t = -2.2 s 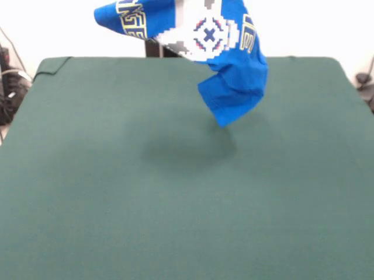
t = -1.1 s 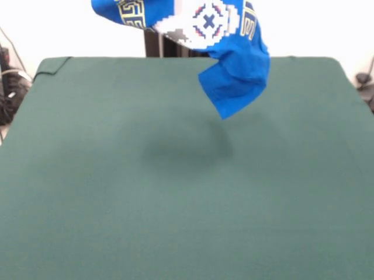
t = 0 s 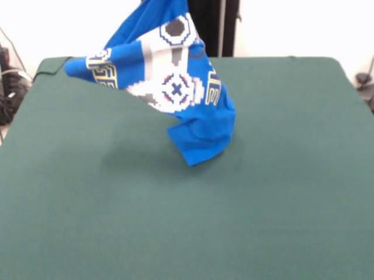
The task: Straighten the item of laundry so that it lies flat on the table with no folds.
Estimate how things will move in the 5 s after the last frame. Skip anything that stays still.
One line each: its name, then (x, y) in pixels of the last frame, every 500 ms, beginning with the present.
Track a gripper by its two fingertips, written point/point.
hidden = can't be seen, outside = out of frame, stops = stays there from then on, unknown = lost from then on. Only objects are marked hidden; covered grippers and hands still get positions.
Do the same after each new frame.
blue printed T-shirt: (167, 83) (178, 100) (177, 117) (174, 134) stops
gripper: outside (184, 19)/(184, 19) (189, 35)/(186, 32) (200, 44)/(182, 31) (215, 34)/(196, 20) (234, 48)/(211, 37) (254, 81)/(227, 73) (265, 106)/(239, 98) (254, 115)/(231, 105) (237, 127)/(215, 118) (233, 133)/(212, 123)

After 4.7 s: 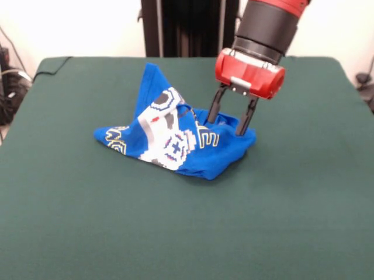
blue printed T-shirt: (174, 134) (174, 134) (174, 134) (174, 134) (174, 134) (174, 134) (174, 134) (175, 133) (177, 132) (182, 133) (203, 135)
gripper: (235, 133)/(214, 123) (228, 131)/(208, 121) (224, 119)/(204, 110) (258, 111)/(237, 102) (280, 114)/(259, 105) (264, 117)/(244, 108) (248, 125)/(230, 115) (233, 144)/(217, 134) (232, 152)/(217, 141) (243, 152)/(227, 142) (278, 153)/(262, 143)

